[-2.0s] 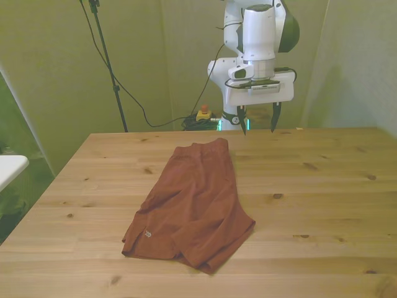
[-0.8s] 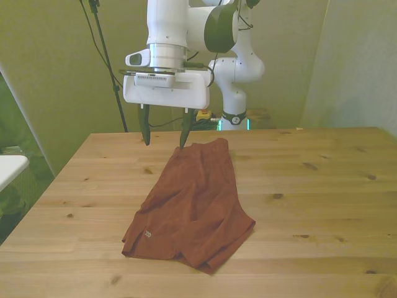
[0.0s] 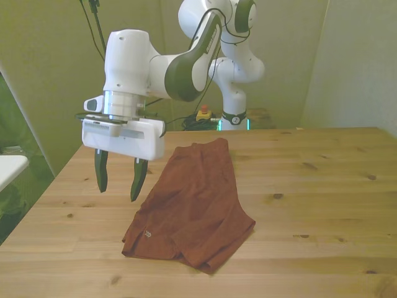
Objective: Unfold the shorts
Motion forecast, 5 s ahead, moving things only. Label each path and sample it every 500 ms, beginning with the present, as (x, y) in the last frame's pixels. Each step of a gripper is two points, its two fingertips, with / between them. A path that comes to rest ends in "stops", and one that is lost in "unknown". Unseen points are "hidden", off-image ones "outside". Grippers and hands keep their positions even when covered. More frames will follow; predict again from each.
rust-brown shorts: (194, 210) (194, 210) (194, 210) (194, 210) (194, 210) (194, 210) (194, 210) (195, 211) (201, 213) (215, 217) (224, 219)
gripper: (107, 185)/(134, 194) (104, 222)/(132, 233) (114, 238)/(142, 249) (122, 242)/(146, 251) (126, 244)/(140, 249) (130, 241)/(132, 242) (162, 215)/(162, 215) (236, 203)/(236, 203) (282, 220)/(282, 220) (328, 234)/(328, 234) (343, 255)/(343, 255)

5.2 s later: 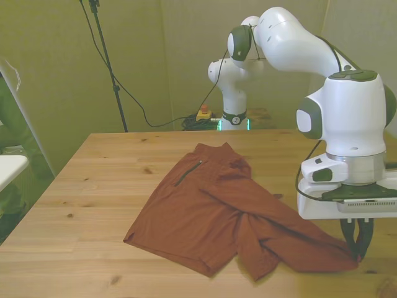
gripper: (356, 254)/(356, 254) (369, 256)/(369, 256) (367, 255)/(368, 255) (349, 254)/(371, 254) (330, 232)/(373, 233) (294, 190)/(335, 191) (230, 147)/(261, 151) (199, 145)/(226, 150) (191, 166)/(217, 171) (191, 181)/(218, 185) (197, 188)/(223, 191)

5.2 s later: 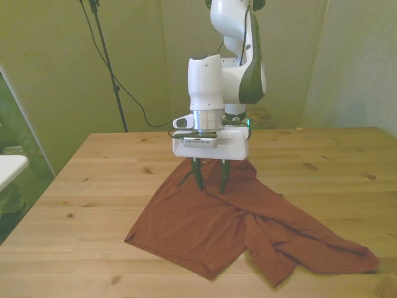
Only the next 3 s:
rust-brown shorts: (234, 222) (234, 222) (235, 221) (238, 218) (255, 214) (275, 210) (275, 210)
gripper: (201, 188)/(221, 190) (207, 187)/(216, 188) (215, 181)/(215, 181) (248, 157)/(248, 157) (305, 142)/(305, 142) (313, 136)/(313, 136) (307, 135)/(307, 135)

